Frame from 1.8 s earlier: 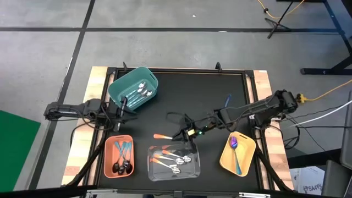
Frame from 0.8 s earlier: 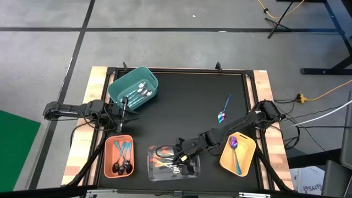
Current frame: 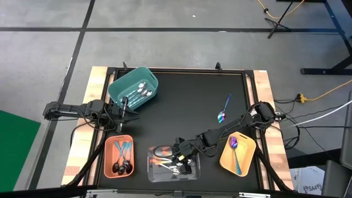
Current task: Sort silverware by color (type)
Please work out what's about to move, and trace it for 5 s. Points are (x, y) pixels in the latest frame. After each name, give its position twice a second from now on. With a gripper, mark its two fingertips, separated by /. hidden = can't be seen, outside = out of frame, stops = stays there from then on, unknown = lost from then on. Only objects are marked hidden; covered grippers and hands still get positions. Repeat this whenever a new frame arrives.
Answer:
orange-handled spoon: (168, 162) (168, 162) (168, 169) stops
robot's right gripper: (172, 163)/(172, 163) (172, 164)/(172, 163) (173, 165)/(172, 162) (173, 165)/(172, 162) (175, 163)/(174, 160) (194, 144)/(193, 141) (220, 118)/(220, 115) (228, 104)/(230, 103) (225, 105)/(228, 105) (226, 105)/(229, 105) (223, 107)/(225, 107)

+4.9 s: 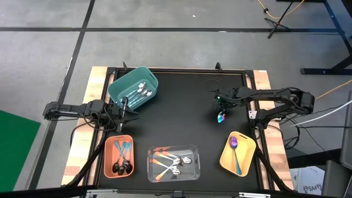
iridescent spoon with blue handle: (224, 108) (225, 109) (225, 109) (225, 109) (225, 109) (225, 109) (225, 109) (224, 109) (219, 107) (213, 105) (217, 117)
robot's right gripper: (223, 107)/(226, 106) (225, 107)/(227, 107) (225, 107)/(227, 107) (226, 106)/(228, 106) (227, 106)/(229, 107) (226, 108)/(229, 108) (225, 108)/(227, 108) (226, 108)/(226, 108) (223, 107)/(223, 107) (213, 106)/(213, 106) (215, 116)/(215, 116)

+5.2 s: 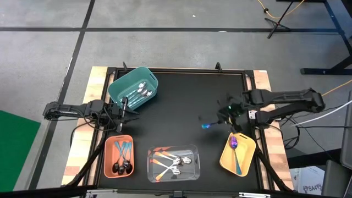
iridescent spoon with blue handle: (219, 122) (230, 145) (239, 161) (238, 164) (237, 162) (234, 161) (232, 160) stops
robot's right gripper: (219, 123)/(219, 123) (232, 146)/(232, 146) (241, 159)/(241, 159) (239, 165)/(239, 165) (238, 162)/(238, 162) (234, 159)/(234, 159) (234, 158)/(232, 157) (234, 157)/(232, 156) (233, 155)/(233, 155) (230, 145)/(230, 145) (232, 162)/(232, 162)

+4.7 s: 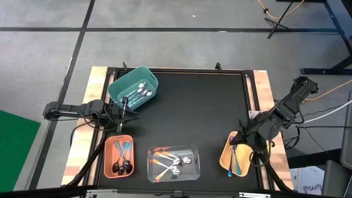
iridescent spoon with blue handle: (232, 160) (232, 160) (232, 160) (233, 160) (239, 160) stops
robot's right gripper: (231, 145)/(231, 145) (227, 170)/(227, 170) (226, 178)/(226, 178) (230, 175)/(230, 175) (240, 175)/(240, 175) (237, 165)/(237, 165) (230, 143)/(230, 143) (233, 119)/(233, 119) (235, 112)/(235, 112) (229, 112)/(229, 112) (224, 114)/(224, 114)

